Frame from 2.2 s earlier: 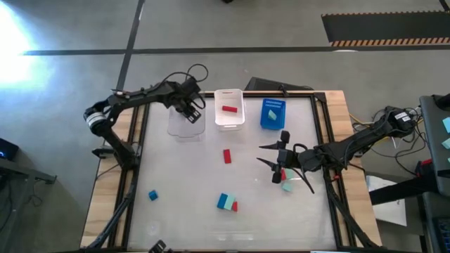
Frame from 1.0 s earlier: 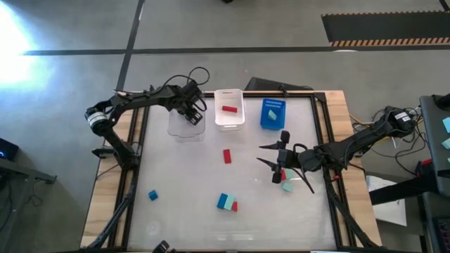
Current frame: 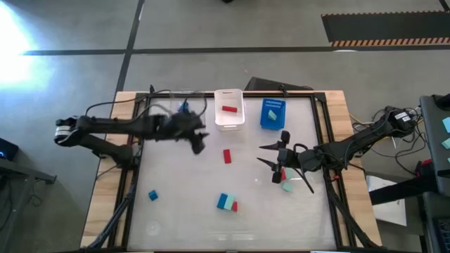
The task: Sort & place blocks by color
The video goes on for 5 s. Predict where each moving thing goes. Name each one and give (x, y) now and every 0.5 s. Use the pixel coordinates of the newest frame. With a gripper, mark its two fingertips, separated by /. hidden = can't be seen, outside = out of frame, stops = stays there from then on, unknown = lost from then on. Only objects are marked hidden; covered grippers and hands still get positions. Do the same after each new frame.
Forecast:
robot's left gripper: (206, 127)/(208, 133) (204, 150)/(204, 158) (200, 147)/(200, 155) (201, 147)/(201, 155) (201, 147)/(201, 156) (201, 147)/(201, 156) (197, 147)/(197, 155) (192, 146)/(192, 154) stops
robot's right gripper: (257, 158)/(259, 148) (257, 160)/(259, 151) (256, 164)/(257, 156) (276, 166)/(281, 161) (277, 177)/(282, 172) (277, 177)/(283, 172) (278, 176)/(284, 170) (277, 176)/(283, 171) (278, 176)/(282, 171) (280, 173)/(280, 172) (277, 172)/(277, 172)

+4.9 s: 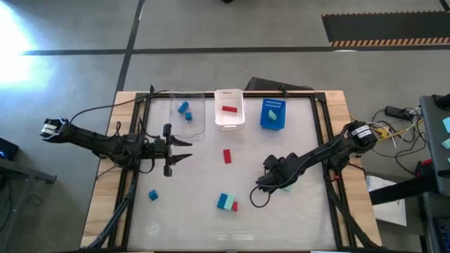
red block: hidden hidden hidden hidden (274, 168) (274, 168) (272, 168) (269, 166) (266, 165) (252, 139) (235, 111)
robot's right gripper: (278, 173)/(278, 173) (280, 170)/(282, 169) (275, 174)/(283, 169) (270, 173)/(276, 169) (272, 171)/(279, 166) (272, 173)/(280, 168) (269, 174)/(277, 169) (266, 174)/(269, 172) (266, 167)/(267, 167) (252, 142)/(253, 141) (230, 106)/(231, 105)

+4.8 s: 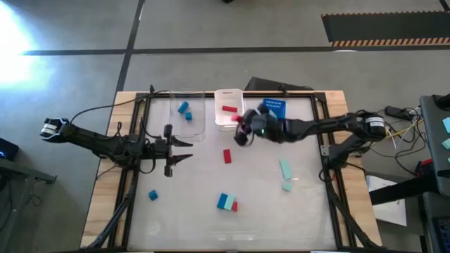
red block: (238, 118) (230, 100) (230, 105) (231, 111) (230, 116) stops
robot's left gripper: (193, 146)/(193, 154) (194, 144)/(195, 151) (193, 142)/(194, 149) (194, 141)/(195, 149) (199, 142)/(200, 149) (203, 150)/(204, 156) (204, 149)/(205, 156) (196, 130)/(199, 137) (192, 126)/(195, 133) (191, 124)/(194, 132) (188, 121)/(192, 129)
robot's right gripper: (237, 117)/(237, 117) (229, 99)/(229, 99) (231, 103)/(232, 102) (232, 102)/(235, 99) (231, 105)/(236, 100) (246, 99)/(251, 94) (258, 143)/(258, 142) (276, 153)/(279, 151) (276, 166)/(285, 160) (284, 173)/(293, 165) (281, 173)/(289, 166)

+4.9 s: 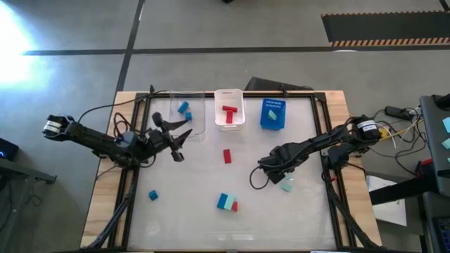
long mint green block: (286, 169) (286, 169) (286, 169) hidden (271, 127) hidden (276, 118) stops
robot's right gripper: (282, 173)/(291, 166) (280, 173)/(288, 167) (279, 172)/(284, 169) (276, 165)/(280, 163) (269, 136)/(273, 134) (272, 109)/(278, 107) (269, 111)/(274, 109) (247, 123)/(250, 120) (238, 129)/(240, 127) (229, 136)/(232, 134) (223, 149)/(229, 144)

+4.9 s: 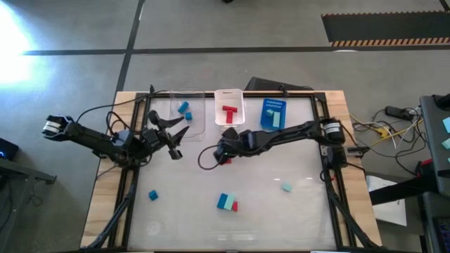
red block: (227, 156) hidden hidden hidden hidden hidden hidden (224, 100) stops
robot's left gripper: (184, 118)/(188, 126) (184, 118)/(188, 126) (185, 119)/(189, 126) (185, 120)/(189, 127) (185, 120)/(189, 127) (185, 120)/(189, 127) (185, 120)/(190, 127) (188, 122)/(192, 129) (205, 140)/(207, 147) (214, 185)/(214, 186) (224, 200)/(224, 200)
robot's right gripper: (225, 147)/(230, 143) (220, 154)/(229, 148) (224, 154)/(229, 151) (223, 150)/(227, 147) (223, 104)/(227, 101) (225, 101)/(230, 98) (228, 104)/(234, 99) (241, 140)/(245, 135) (243, 163)/(244, 160) (250, 159)/(251, 157) (250, 162)/(251, 160)

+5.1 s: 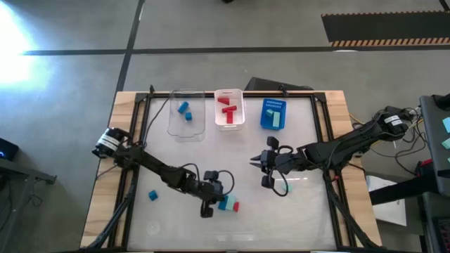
long blue block: (223, 202) (211, 192) (203, 186) (205, 187) (204, 187) (198, 152) (194, 133) (192, 130) (190, 128) stops
robot's left gripper: (223, 200)/(223, 200) (209, 186)/(209, 186) (204, 187)/(204, 187) (204, 183)/(206, 194) (205, 183)/(206, 188) (203, 160)/(203, 165) (190, 112)/(191, 117) (189, 116)/(190, 120) (189, 113)/(190, 121) (193, 111)/(195, 120) (188, 153)/(189, 162)

